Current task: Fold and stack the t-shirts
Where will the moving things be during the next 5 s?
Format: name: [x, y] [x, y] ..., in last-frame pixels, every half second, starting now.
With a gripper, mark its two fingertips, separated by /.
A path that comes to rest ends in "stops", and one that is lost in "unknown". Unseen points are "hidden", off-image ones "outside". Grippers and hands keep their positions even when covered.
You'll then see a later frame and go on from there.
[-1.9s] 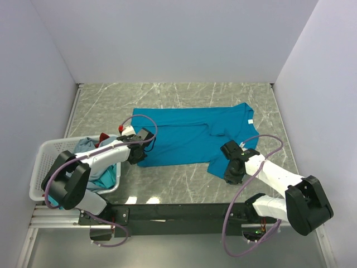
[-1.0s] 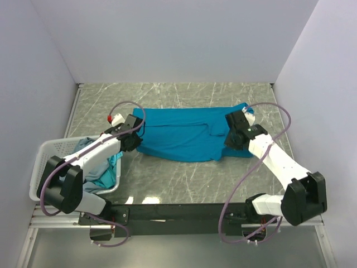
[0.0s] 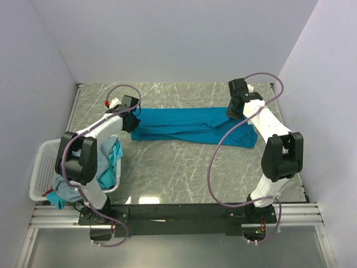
robot's left gripper: [134, 127]/[134, 127] [130, 123]/[140, 114] [129, 122]/[142, 111] [135, 123]/[144, 117] [136, 120]/[136, 120] [134, 115]/[134, 115] [128, 126]/[137, 119] [136, 123]/[141, 119] [135, 125]/[139, 122] [136, 127]/[136, 127] [133, 127]/[133, 127]
robot's right gripper: [232, 118]/[232, 118] [229, 106]/[233, 108] [223, 118]/[236, 122] [223, 132]/[236, 136] [227, 133]/[239, 137] [228, 134]/[241, 138] [229, 134]/[241, 138] [230, 135]/[242, 139] [230, 135]/[243, 139] [231, 135]/[244, 139] [233, 135]/[246, 140]

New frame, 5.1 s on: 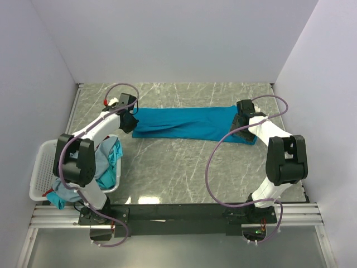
teal t-shirt: [196, 124] [195, 124] [194, 125] [194, 125] [194, 125] [194, 125] [191, 126] [177, 141] [176, 142] [177, 143] [182, 139]
robot's left gripper: [133, 129]/[133, 129] [132, 127]/[132, 127] [130, 125]/[130, 125] [130, 122]/[130, 122] [121, 123]/[134, 111] [145, 111]/[159, 102] [143, 136]/[159, 129] [163, 179]/[182, 179] [156, 172]/[176, 174] [157, 180]/[175, 184] [177, 180]/[194, 182]
robot's right gripper: [234, 135]/[246, 140] [234, 135]/[247, 140] [235, 135]/[247, 140] [236, 136]/[248, 141] [237, 134]/[250, 139] [226, 129]/[238, 134] [219, 122]/[230, 128] [190, 109]/[202, 111] [191, 115]/[205, 115] [178, 135]/[192, 135] [179, 121]/[192, 122]

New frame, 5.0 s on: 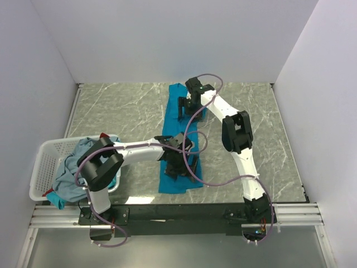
teal t-shirt: [182, 139] [184, 138] [186, 137] [186, 137] [186, 137] [187, 144] [187, 137] [187, 129] [187, 125] stops
robot's left gripper: [177, 180]/[194, 182] [180, 169]/[198, 172] [152, 189]/[169, 189] [161, 190]/[167, 190] [165, 190]/[165, 190] [163, 199]/[163, 199] [170, 180]/[170, 180] [171, 148]/[171, 148] [170, 130]/[170, 130] [169, 127]/[170, 126] [160, 127]/[177, 123]
robot's right gripper: [179, 121]/[192, 122] [193, 118]/[208, 119] [202, 167]/[216, 170] [197, 178]/[209, 180] [204, 182]/[204, 182] [204, 195]/[204, 195] [201, 180]/[201, 180] [204, 150]/[204, 150] [204, 133]/[204, 133] [204, 130]/[204, 130] [198, 126]/[212, 130]

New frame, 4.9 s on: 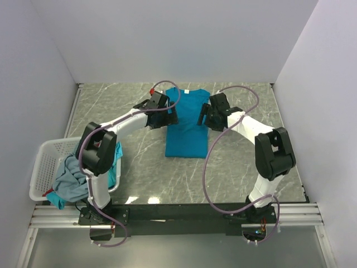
teal t-shirt: [187, 123] [187, 123] [187, 123] [187, 125] [185, 142] [184, 152] [186, 142] [186, 137] [186, 135] stops
robot's left gripper: [161, 127]/[177, 123] [157, 154]/[173, 150] [161, 156]/[173, 153] [169, 154]/[169, 154] [167, 175]/[167, 175] [160, 183]/[160, 183] [162, 139]/[162, 139] [165, 119]/[165, 119] [166, 114]/[166, 114] [155, 113]/[171, 109] [160, 118]/[175, 114]
robot's right gripper: [198, 124]/[211, 128] [199, 151]/[213, 155] [201, 156]/[208, 158] [203, 158]/[203, 158] [199, 182]/[199, 182] [205, 189]/[205, 189] [212, 146]/[212, 146] [212, 131]/[212, 131] [209, 123]/[209, 123] [207, 114]/[216, 118] [209, 124]/[218, 127]

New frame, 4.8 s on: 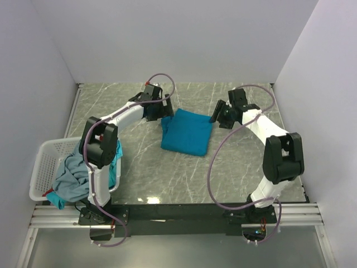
robot's left gripper: [157, 119]/[173, 115] [168, 111]/[182, 108] [178, 110]/[185, 109] [177, 113]/[183, 112] [180, 114]/[180, 114] [175, 111]/[175, 111] [168, 113]/[168, 113] [165, 114]/[167, 114] [156, 116]/[172, 113] [141, 134]/[157, 127] [134, 135]/[151, 127]
robot's right gripper: [209, 122]/[219, 126] [208, 118]/[215, 121] [208, 120]/[212, 122] [208, 120]/[212, 122] [210, 121]/[210, 121] [207, 119]/[207, 119] [204, 116]/[204, 116] [201, 116]/[203, 116] [199, 115]/[213, 120] [196, 127]/[210, 130] [196, 131]/[205, 132]

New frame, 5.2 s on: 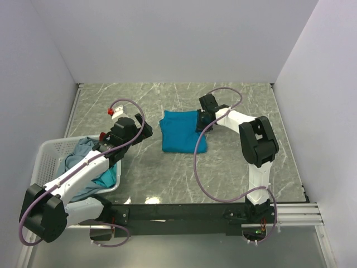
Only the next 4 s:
teal t-shirt: [184, 132] [185, 136] [209, 128] [231, 112] [246, 104] [250, 102] stops
robot's left gripper: [135, 136]/[151, 128] [138, 134]/[154, 126] [138, 131]/[154, 124] [137, 131]/[153, 124] [136, 131]/[153, 124] [137, 129]/[154, 124] [130, 129]/[145, 122] [131, 133]/[146, 126] [130, 134]/[145, 127]
robot's right gripper: [196, 132]/[199, 132] [202, 137]/[202, 137] [225, 129]/[225, 129] [244, 110]/[244, 110] [262, 103]/[262, 103] [257, 97]/[270, 98] [247, 83]/[264, 84] [224, 128]/[240, 132] [231, 136]/[246, 142]

